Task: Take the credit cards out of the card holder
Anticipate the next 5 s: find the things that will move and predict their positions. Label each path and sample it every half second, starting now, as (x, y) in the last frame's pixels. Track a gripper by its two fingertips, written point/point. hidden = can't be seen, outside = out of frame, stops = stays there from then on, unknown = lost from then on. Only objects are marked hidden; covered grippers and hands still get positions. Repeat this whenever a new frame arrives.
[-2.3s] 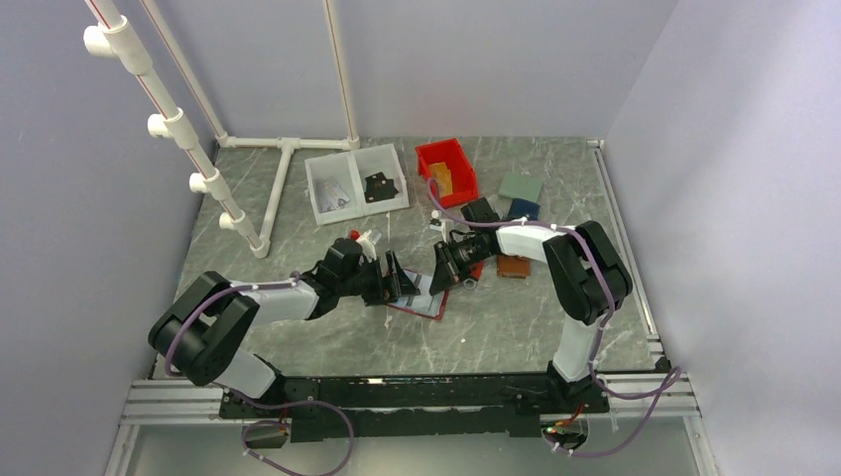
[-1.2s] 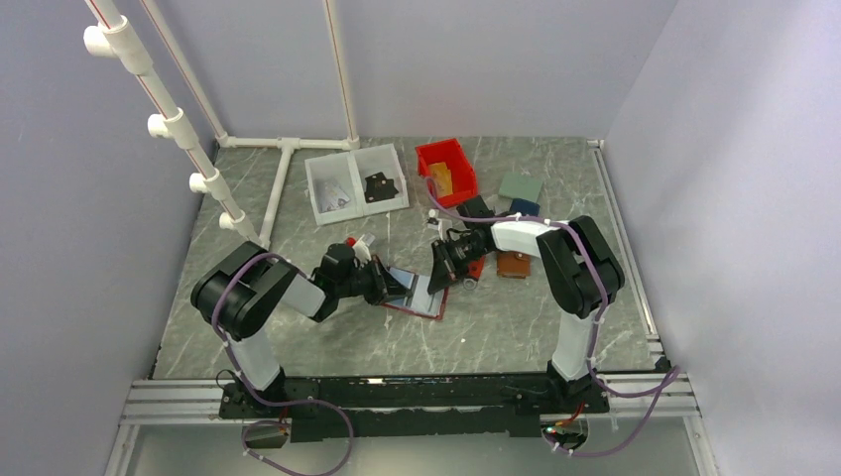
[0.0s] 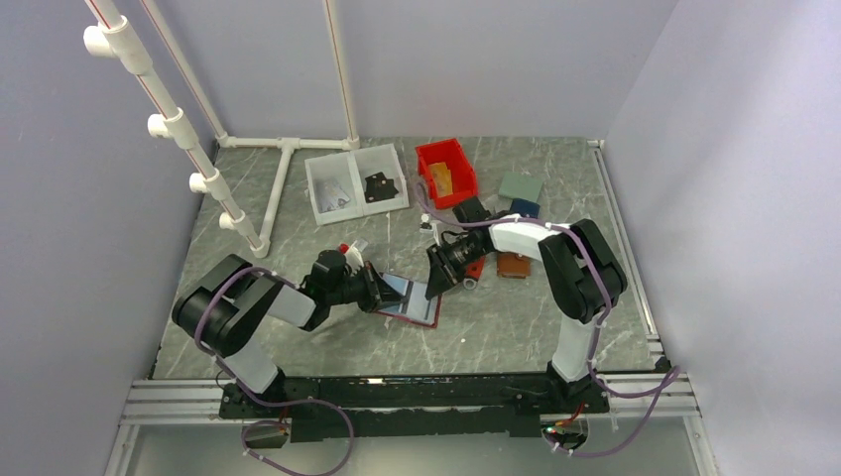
silver card with black stripe: (399, 296) (396, 297) (392, 298) (391, 290) (390, 280) (414, 288) (428, 290) (432, 287) (438, 280) stops
left gripper: (403, 297)/(399, 301) (398, 298)/(394, 302) (393, 300)/(389, 302) (387, 290)/(383, 293) (381, 280)/(377, 284) (407, 285)/(403, 288) (421, 286)/(417, 290) (422, 284)/(417, 289) (405, 278)/(393, 288) (411, 265)/(402, 283) (423, 260)/(412, 285)
right gripper: (426, 297)/(431, 297) (422, 299)/(428, 299) (419, 301)/(425, 301) (424, 295)/(430, 296) (429, 289)/(435, 291) (436, 283)/(441, 285) (439, 281)/(444, 283) (440, 282)/(445, 284) (446, 277)/(451, 280) stops

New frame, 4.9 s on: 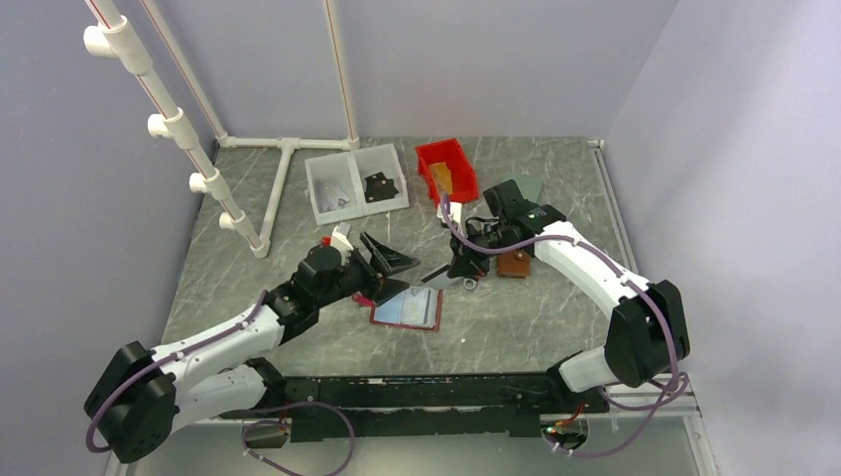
silver card with black stripe: (440, 276) (437, 277) (433, 277) (430, 278) (414, 270) (377, 242) (356, 218) (335, 194) stops
left gripper: (420, 262)/(410, 285) (431, 260)/(422, 288) (432, 265)/(427, 288) (429, 275)/(425, 282) (416, 268)/(412, 272) (379, 244)/(375, 247) (357, 219)/(353, 223) (335, 195)/(331, 199) (334, 187)/(330, 191) (332, 181)/(325, 187) (345, 201)/(330, 212)
right gripper: (447, 275)/(452, 277) (445, 276)/(449, 279) (441, 276)/(445, 280) (440, 276)/(444, 290) (445, 279)/(449, 304) (450, 281)/(457, 299) (452, 275)/(460, 295) (454, 270)/(464, 291) (454, 270)/(463, 291) (454, 271)/(461, 291) (455, 276)/(455, 298)

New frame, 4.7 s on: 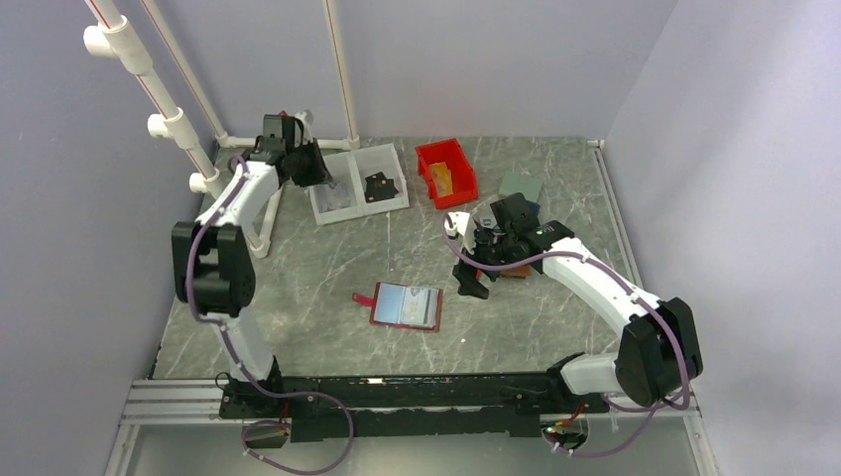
left gripper: (334, 180)/(323, 185) (356, 222)/(336, 237) (394, 276)/(373, 290) (432, 290)/(427, 311) (437, 297)/(432, 310) (435, 303)/(429, 315) (424, 310)/(416, 319) (408, 309)/(401, 315) (400, 306)/(395, 310) (395, 307)/(391, 311) (402, 297)/(398, 301)
right gripper: (455, 271)/(460, 292) (456, 280)/(451, 304) (454, 267)/(451, 293) (456, 261)/(455, 284) (456, 263)/(455, 281) (456, 263)/(455, 281) (456, 263)/(455, 281) (452, 267)/(451, 286) (441, 277)/(438, 300) (434, 283)/(429, 306) (427, 287)/(422, 303)

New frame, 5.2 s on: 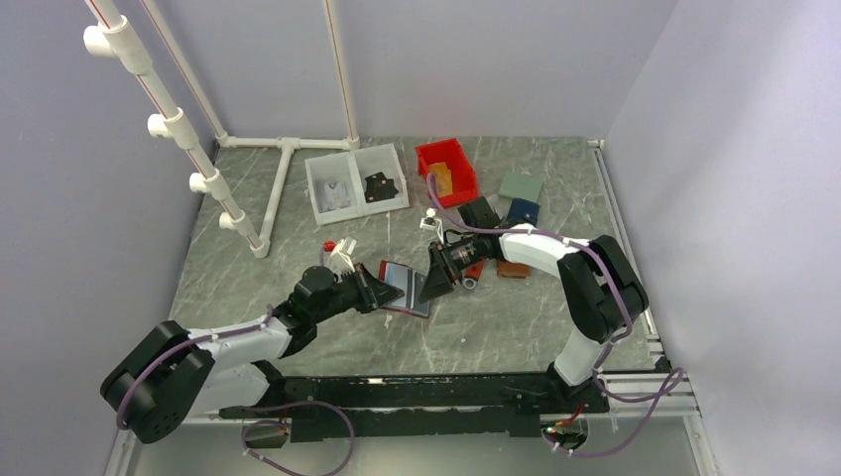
second silver card with black stripe: (402, 285) (411, 282) (415, 281) (419, 281) (419, 289) (422, 292) (426, 285) (430, 281) (429, 285) (415, 287) (407, 288)
left gripper: (405, 292)/(401, 296) (412, 289)/(407, 293) (417, 287)/(412, 293) (418, 286)/(413, 291) (407, 293)/(402, 297) (397, 302)/(393, 305) (388, 301)/(377, 310) (379, 288)/(363, 307) (388, 273)/(379, 300) (406, 271)/(400, 302) (406, 275)/(402, 297)
right gripper: (424, 288)/(420, 301) (426, 284)/(424, 293) (430, 280)/(429, 286) (429, 283)/(432, 287) (428, 292)/(432, 294) (431, 294)/(435, 295) (435, 287)/(439, 289) (441, 282)/(445, 285) (442, 285)/(445, 288) (427, 287)/(430, 292) (419, 287)/(421, 292)

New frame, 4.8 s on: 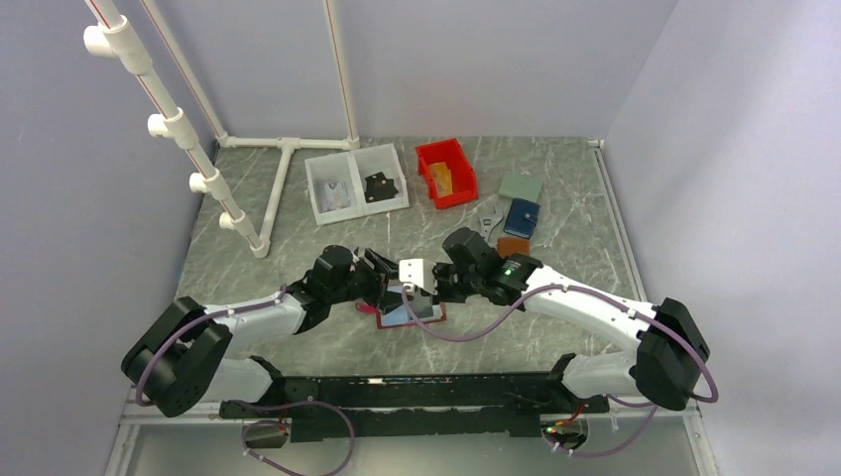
second silver card with black stripe: (407, 288) (406, 289) (409, 285) (375, 266) (343, 230) (336, 209) (336, 196) stops
left gripper: (406, 271)/(402, 300) (406, 284)/(402, 291) (407, 287)/(403, 291) (372, 264)/(368, 269) (341, 229)/(338, 234) (334, 209)/(330, 213) (334, 191)/(330, 195) (336, 182)/(327, 189) (340, 184)/(325, 193) (363, 209)/(340, 220) (388, 248)/(365, 258)
right gripper: (419, 287)/(422, 292) (418, 288)/(421, 293) (435, 282)/(440, 300) (435, 281)/(440, 301) (435, 281)/(440, 301) (435, 281)/(440, 301) (435, 281)/(440, 301) (435, 281)/(440, 301) (435, 281)/(441, 300) (438, 278)/(444, 298) (444, 275)/(450, 295)

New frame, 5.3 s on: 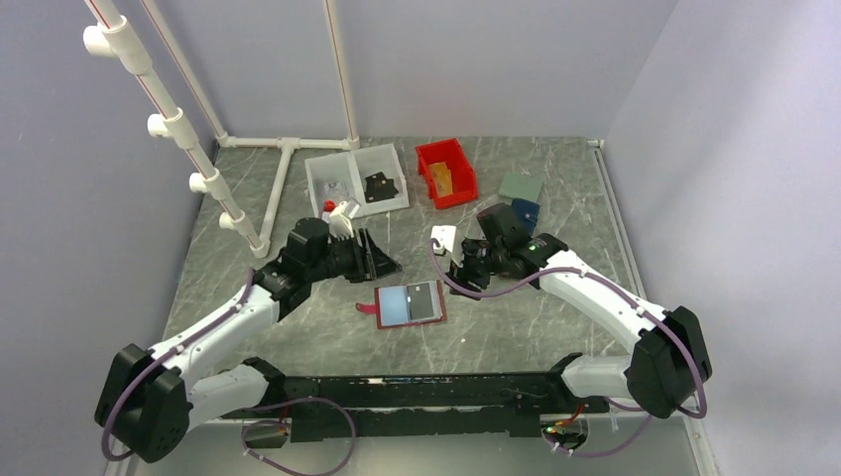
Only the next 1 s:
left gripper: (401, 267)/(377, 277) (400, 277)/(378, 290) (399, 286)/(378, 304)

